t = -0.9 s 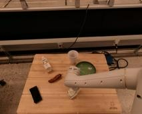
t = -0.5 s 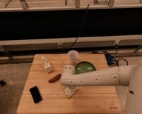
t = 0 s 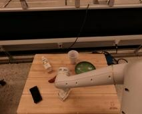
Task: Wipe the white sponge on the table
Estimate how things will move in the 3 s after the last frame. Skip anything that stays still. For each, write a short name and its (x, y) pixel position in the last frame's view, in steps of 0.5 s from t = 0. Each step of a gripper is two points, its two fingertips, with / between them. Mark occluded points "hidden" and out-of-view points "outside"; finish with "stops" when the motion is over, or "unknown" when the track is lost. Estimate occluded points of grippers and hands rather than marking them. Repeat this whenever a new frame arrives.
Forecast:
white sponge: (64, 94) (67, 99) (75, 99) (77, 92) (74, 92) (70, 94) (67, 96)
robot's right gripper: (66, 91)/(65, 91) (68, 97)/(67, 96) (77, 96)/(77, 95) (79, 90)/(78, 89) (73, 87)/(73, 87) (67, 89)/(66, 89) (68, 93)/(67, 93)

